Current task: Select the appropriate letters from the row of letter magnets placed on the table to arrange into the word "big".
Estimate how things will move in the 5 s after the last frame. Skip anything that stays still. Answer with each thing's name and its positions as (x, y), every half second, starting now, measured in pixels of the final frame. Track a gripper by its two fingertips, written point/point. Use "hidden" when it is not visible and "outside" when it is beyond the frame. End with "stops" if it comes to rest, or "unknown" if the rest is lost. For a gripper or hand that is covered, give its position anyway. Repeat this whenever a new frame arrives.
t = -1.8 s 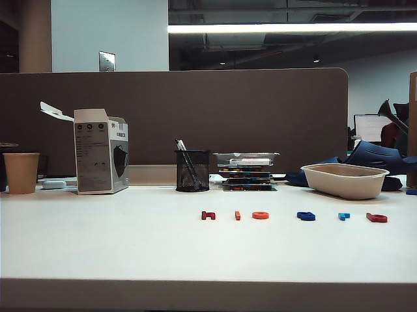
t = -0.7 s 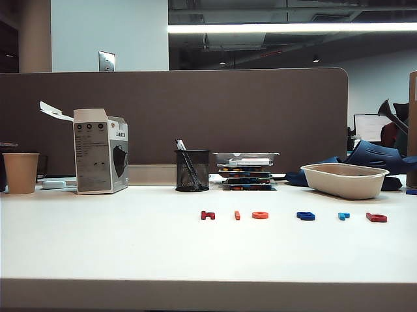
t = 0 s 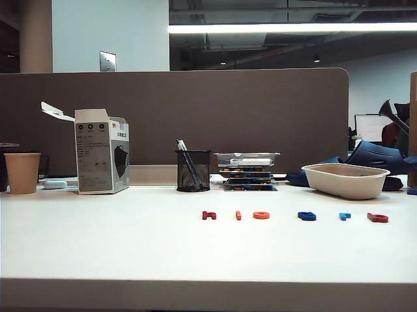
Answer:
robot's right gripper: outside outside outside outside outside outside outside (408, 43)/(409, 43) (366, 148)/(399, 154) (366, 190)/(400, 196) (363, 206)/(396, 211)

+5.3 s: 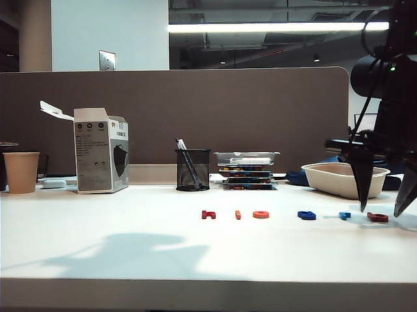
robot's right gripper: (364, 213)/(397, 218) (364, 217)/(397, 222) (367, 218)/(400, 223) (363, 221)/(396, 225) (368, 222)/(393, 225) (370, 222)/(391, 225) (370, 222)/(391, 225) (369, 221)/(386, 223) stops

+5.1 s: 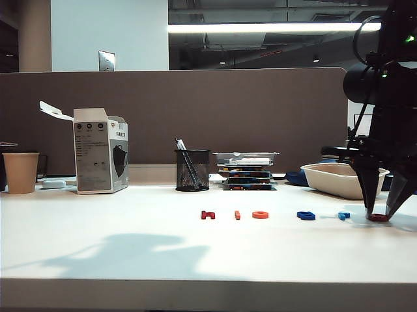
red letter b: (377, 217) (377, 217) (377, 218) (378, 217) (371, 214) (352, 218) (310, 221) (282, 224) (265, 232) (252, 235) (246, 235)
robot's right gripper: (369, 221)/(385, 224) (369, 222)/(386, 224) (370, 221)/(386, 224) (373, 222)/(390, 224) (375, 217)/(392, 220) (343, 220)/(361, 223) (299, 222)/(316, 226) (268, 223)/(286, 227) (252, 238)/(270, 241) (244, 241)/(262, 245) (234, 238)/(261, 245)

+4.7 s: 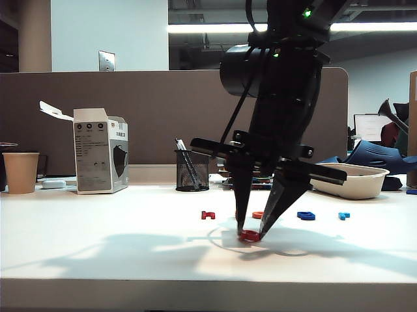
orange letter i: (238, 215) (238, 215) (238, 215) (238, 215) (238, 215) (238, 215) (238, 215) (237, 215) (250, 215) (268, 220) (276, 229)
robot's right gripper: (240, 240)/(258, 244) (234, 238)/(263, 245) (228, 200)/(258, 206) (224, 179)/(250, 186) (223, 200)/(248, 206) (222, 213)/(245, 218) (225, 218)/(242, 221) (234, 227)/(240, 228) (239, 223)/(242, 223) (262, 218)/(264, 218) (273, 232)/(276, 232)

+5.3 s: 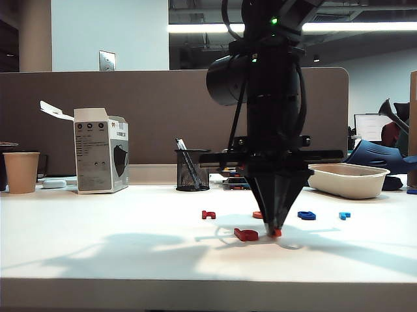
orange letter i: (276, 232) (284, 236) stops
robot's right gripper: (272, 235)/(275, 235) (278, 242)/(282, 242) (273, 242)/(290, 241) (271, 223)/(289, 223) (271, 210)/(305, 208) (289, 187)/(318, 188) (291, 203)/(319, 205) (285, 215)/(313, 217) (287, 216)/(312, 218) (293, 217)/(311, 219) (297, 218)/(310, 219)

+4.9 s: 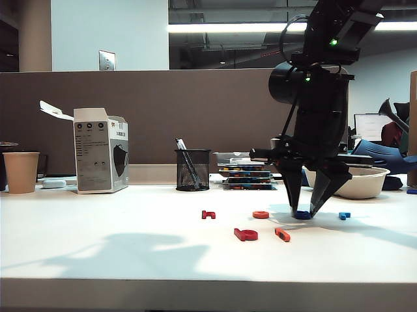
dark blue letter g: (302, 215) (304, 215) (308, 216) (315, 199) (319, 197) (316, 209) (330, 233) (317, 232) stops
robot's right gripper: (294, 218)/(311, 219) (297, 218)/(310, 219) (299, 218)/(311, 219) (304, 196)/(319, 197) (314, 199)/(329, 200) (304, 210)/(321, 210) (320, 235)/(338, 235) (305, 233)/(334, 234) (301, 194)/(327, 197) (391, 61)/(392, 61) outside

